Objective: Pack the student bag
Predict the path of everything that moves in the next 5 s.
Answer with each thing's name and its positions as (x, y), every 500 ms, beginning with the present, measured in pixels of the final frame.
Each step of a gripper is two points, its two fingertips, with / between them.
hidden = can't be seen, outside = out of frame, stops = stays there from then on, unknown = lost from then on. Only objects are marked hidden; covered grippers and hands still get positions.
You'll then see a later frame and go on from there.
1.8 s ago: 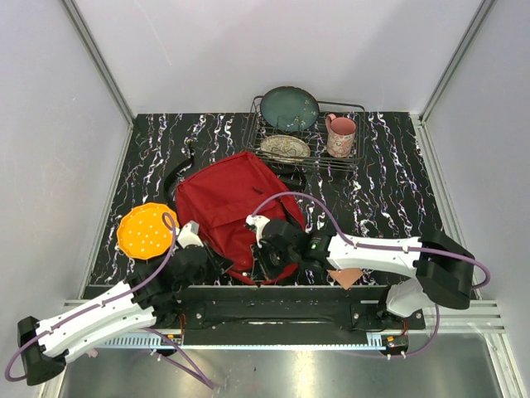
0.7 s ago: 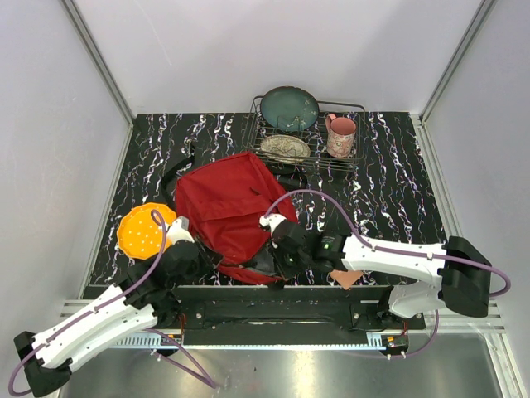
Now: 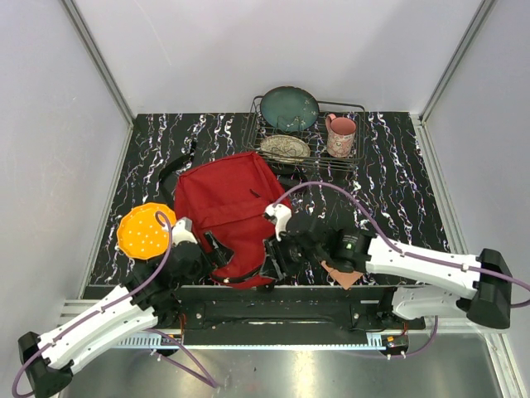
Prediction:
robot's left gripper: (211, 261)/(232, 252) (214, 260)/(233, 251) (215, 259)/(232, 250) (215, 259)/(232, 250) (215, 259)/(232, 249) (214, 259)/(231, 249) (214, 259)/(231, 249) (214, 259)/(231, 249) (214, 259)/(231, 249) (222, 258)/(223, 257) (222, 257)/(222, 256)
robot's right gripper: (262, 273)/(269, 267) (246, 273)/(254, 267) (242, 284)/(249, 277) (238, 288)/(246, 280) (238, 277)/(250, 271) (238, 279)/(249, 273) (236, 288)/(245, 281) (237, 293)/(239, 291) (238, 291)/(238, 291) (245, 283)/(245, 283) (251, 278)/(251, 278)

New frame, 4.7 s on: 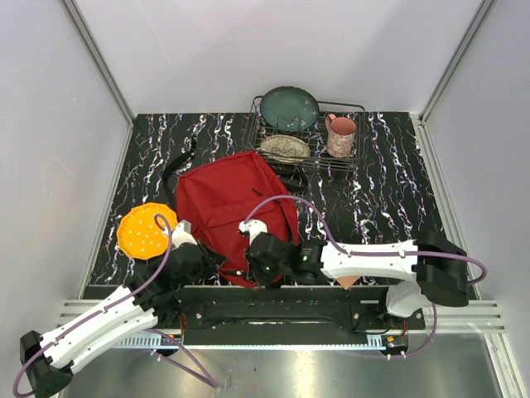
robot's left gripper: (223, 258)/(223, 257) (223, 256)/(223, 256) (217, 257)/(229, 251) (221, 269)/(237, 255) (228, 270)/(228, 270) (206, 255)/(213, 245) (202, 253)/(215, 236) (206, 262)/(212, 251) (213, 259)/(213, 259) stops
robot's right gripper: (249, 278)/(249, 278) (249, 284)/(249, 284) (253, 291)/(253, 291) (260, 293)/(260, 293) (256, 290)/(256, 290) (233, 277)/(233, 277) (238, 273)/(238, 273) (238, 270)/(238, 270) (237, 277)/(237, 277) (247, 281)/(247, 281) (258, 285)/(258, 285)

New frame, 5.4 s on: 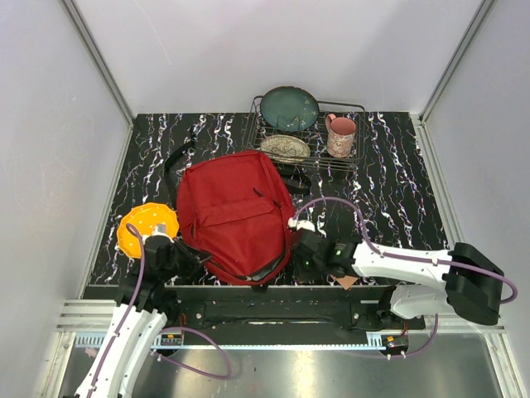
robot's left gripper: (209, 255)/(209, 255) (206, 258)/(218, 242) (211, 263)/(221, 249) (213, 262)/(219, 253) stops
robot's right gripper: (295, 277)/(295, 277) (268, 259)/(275, 256) (246, 286)/(251, 282) (247, 283)/(252, 279) (239, 272)/(245, 267) (233, 283)/(241, 276) (233, 280)/(244, 270) (236, 272)/(246, 264) (233, 283)/(243, 274) (237, 279)/(237, 279) (234, 280)/(238, 276)

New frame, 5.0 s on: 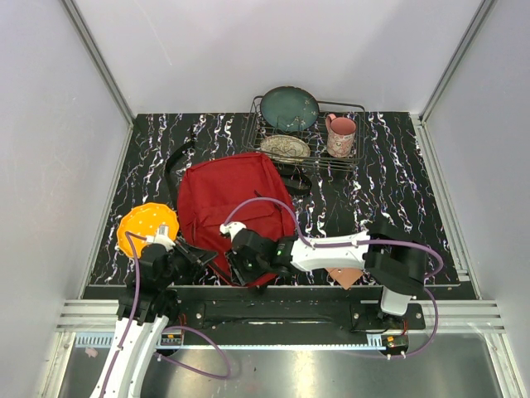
robot's left gripper: (216, 253)/(216, 253) (216, 253)/(216, 253) (216, 253)/(217, 252) (217, 254)/(217, 253) (216, 254)/(216, 253) (200, 249)/(216, 235) (230, 235)/(255, 241) (264, 236)/(286, 255) (277, 248)/(296, 268) (284, 259)/(286, 261) (276, 259)/(276, 259)
robot's right gripper: (233, 279)/(238, 276) (235, 273)/(235, 273) (240, 265)/(240, 265) (265, 261)/(265, 261) (288, 248)/(288, 248) (292, 243)/(292, 243) (292, 244)/(292, 244) (294, 244)/(294, 244) (295, 243)/(295, 243) (297, 245)/(297, 245) (294, 241)/(294, 241)

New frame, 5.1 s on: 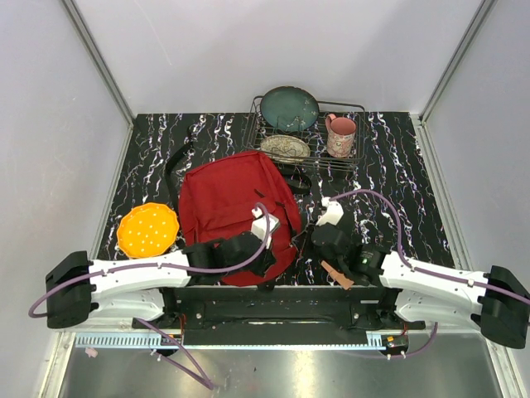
red backpack: (238, 218) (237, 219) (236, 220) (235, 221) (238, 231) stops
robot's left gripper: (275, 260)/(275, 260) (267, 267)/(267, 267) (265, 271)/(265, 271) (264, 275)/(264, 275) (260, 294)/(264, 296) (258, 278)/(282, 292) (257, 286)/(280, 301) (256, 288)/(277, 301) (251, 287)/(270, 299) (256, 290)/(266, 296) (263, 293)/(263, 293)
robot's right gripper: (294, 239)/(294, 239) (292, 228)/(292, 228) (286, 214)/(286, 214) (288, 209)/(288, 209) (303, 184)/(303, 184) (282, 219)/(291, 217) (278, 244)/(287, 238) (275, 251)/(284, 242) (278, 247)/(280, 244) (283, 239)/(283, 239) (287, 234)/(287, 234)

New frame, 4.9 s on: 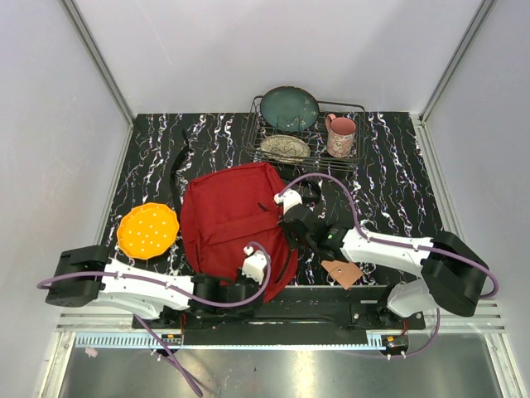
red backpack: (238, 231) (239, 231) (239, 231) (240, 231) (240, 231) (240, 231) (241, 231) (241, 231) (242, 231) (249, 232) (257, 232)
robot's left gripper: (263, 293)/(263, 293) (263, 293)/(263, 293) (263, 294)/(263, 294) (267, 295)/(267, 295) (268, 295)/(268, 295) (268, 295)/(268, 295) (257, 289)/(280, 304) (217, 260)/(244, 258) (202, 272)/(228, 265) (215, 256)/(241, 252) (214, 236)/(240, 234)
robot's right gripper: (286, 234)/(286, 234) (297, 230)/(297, 230) (300, 224)/(300, 224) (294, 214)/(294, 214) (292, 206)/(292, 206) (291, 204)/(291, 204) (300, 196)/(318, 198) (291, 223)/(311, 226) (296, 229)/(296, 229) (315, 238)/(319, 240) (315, 228)/(335, 237)

